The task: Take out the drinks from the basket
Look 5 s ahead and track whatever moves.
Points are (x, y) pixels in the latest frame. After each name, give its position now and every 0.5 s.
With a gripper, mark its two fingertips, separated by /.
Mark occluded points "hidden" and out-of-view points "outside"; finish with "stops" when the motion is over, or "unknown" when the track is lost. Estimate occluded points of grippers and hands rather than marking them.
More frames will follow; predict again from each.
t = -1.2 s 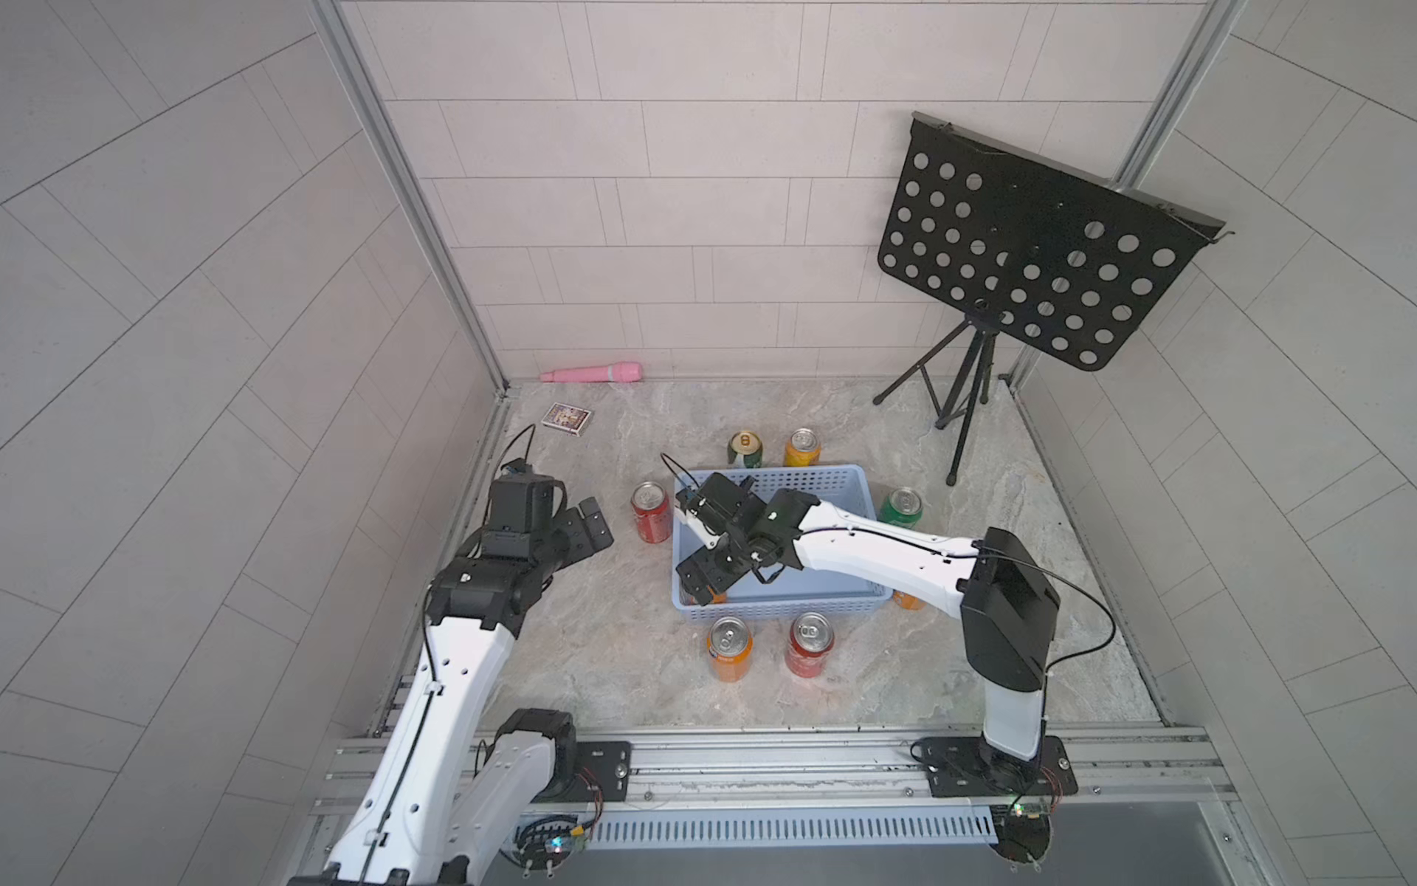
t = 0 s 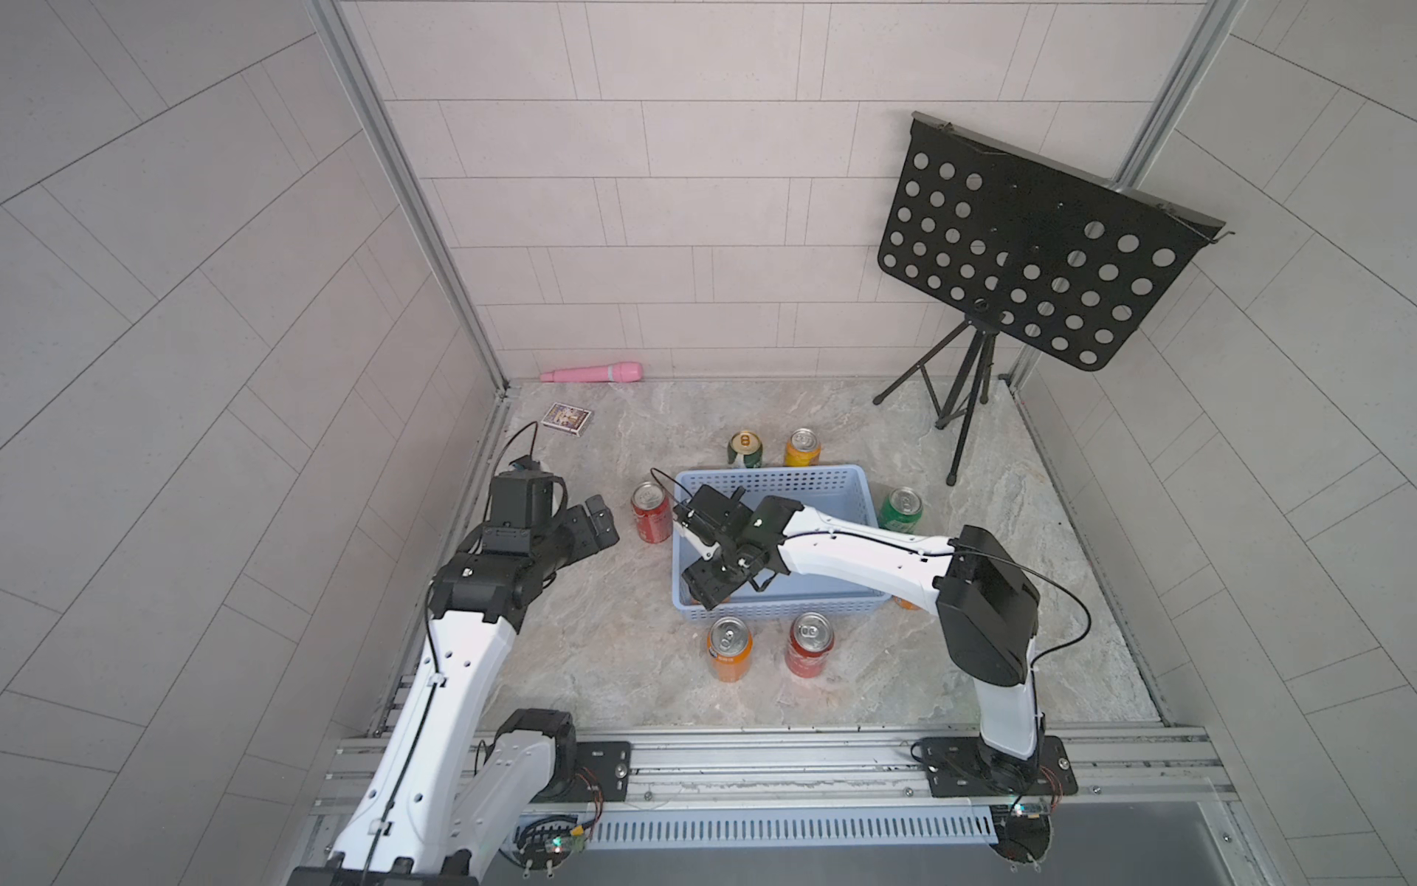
orange soda can: hidden (710, 573) (695, 540) (651, 518) hidden hidden (646, 560) stops
left gripper: (540, 534)/(602, 521) (537, 533)/(599, 520) (517, 532)/(578, 519) (485, 536)/(542, 521) (484, 536)/(542, 521) (481, 536)/(538, 521) (481, 536)/(538, 521) (481, 538)/(542, 520) (484, 546)/(549, 519) (487, 554)/(556, 518) (511, 548)/(582, 521)
right gripper: (706, 598)/(737, 547) (705, 587)/(728, 548) (692, 556)/(713, 518) (648, 548)/(667, 506) (638, 576)/(662, 539) (638, 579)/(664, 538) (631, 576)/(672, 520) (665, 548)/(710, 494) (823, 531)/(885, 516) (981, 514)/(1060, 538) (983, 519)/(1061, 549)

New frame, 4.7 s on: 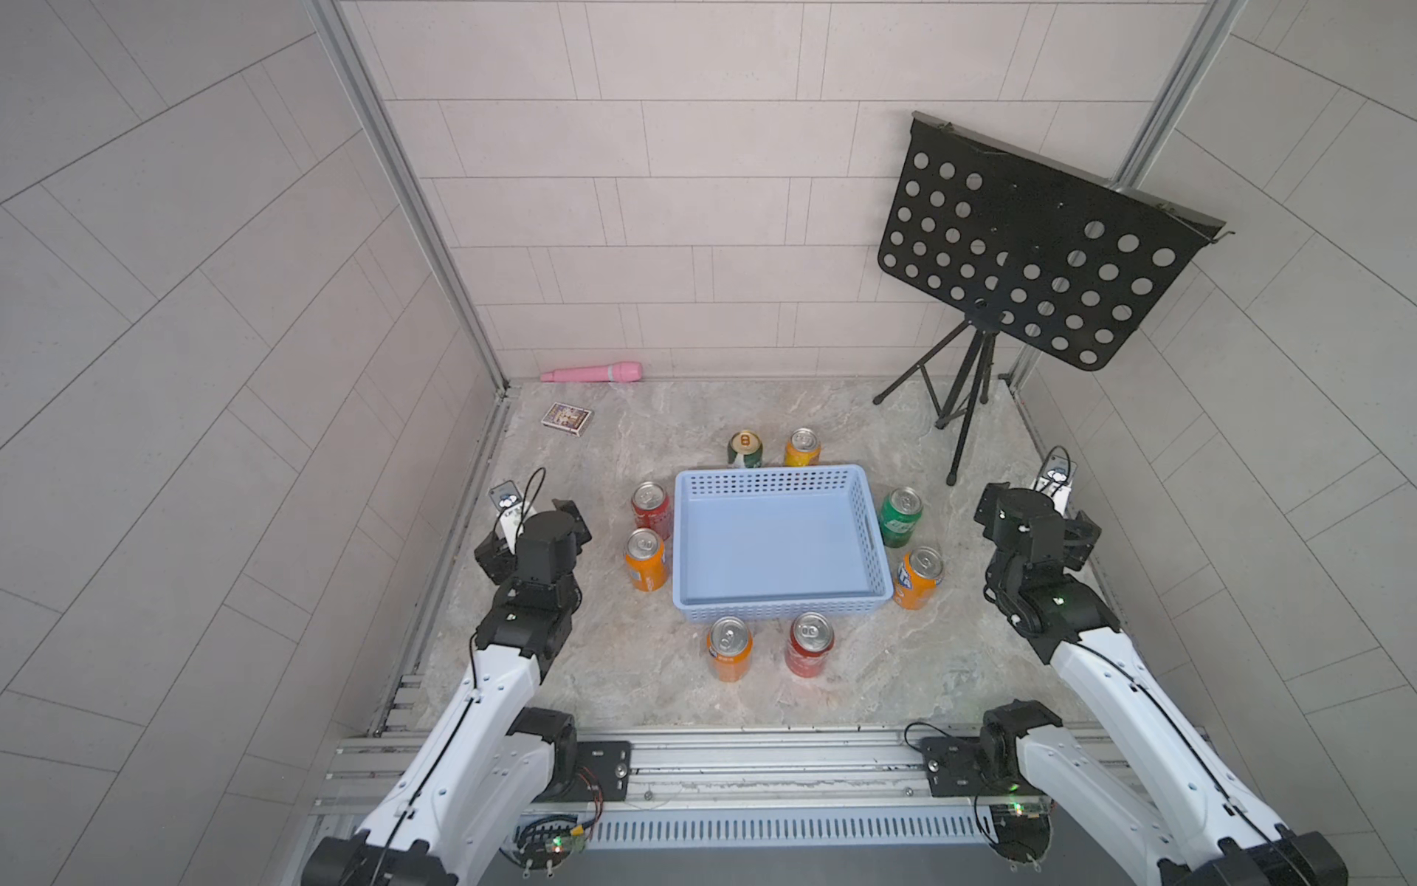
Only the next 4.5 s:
left gripper: (498, 549)/(569, 516) (520, 547)/(591, 525) (529, 534)/(598, 516) (529, 526)/(598, 509) stops
right gripper: (985, 514)/(1065, 545) (981, 523)/(1058, 552) (968, 529)/(1045, 556) (953, 526)/(1025, 551) (941, 522)/(1009, 546) (938, 520)/(1006, 541) (932, 515)/(1002, 533) stops

